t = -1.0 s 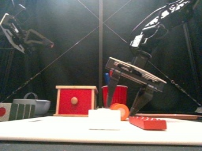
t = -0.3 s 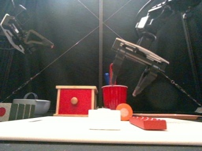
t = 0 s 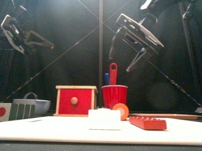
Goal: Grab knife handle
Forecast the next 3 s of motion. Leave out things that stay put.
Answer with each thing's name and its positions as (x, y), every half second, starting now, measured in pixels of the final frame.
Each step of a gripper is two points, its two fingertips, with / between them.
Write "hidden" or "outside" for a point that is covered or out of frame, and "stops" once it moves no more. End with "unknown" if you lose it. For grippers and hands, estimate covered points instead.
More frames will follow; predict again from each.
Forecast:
red plastic knife: (113, 86) (113, 86) (113, 86) (113, 86) (114, 86) (114, 85) (115, 78)
robot's left gripper: (51, 45)/(51, 45) (51, 47)/(51, 47) (51, 48)/(51, 48) (51, 48)/(51, 48) (51, 49)/(51, 49) stops
robot's right gripper: (111, 58)/(129, 71) (108, 44)/(121, 56) (103, 55)/(114, 63) (104, 65)/(113, 70) (107, 73)/(114, 76) (109, 75)/(113, 76) (111, 71)/(112, 72)

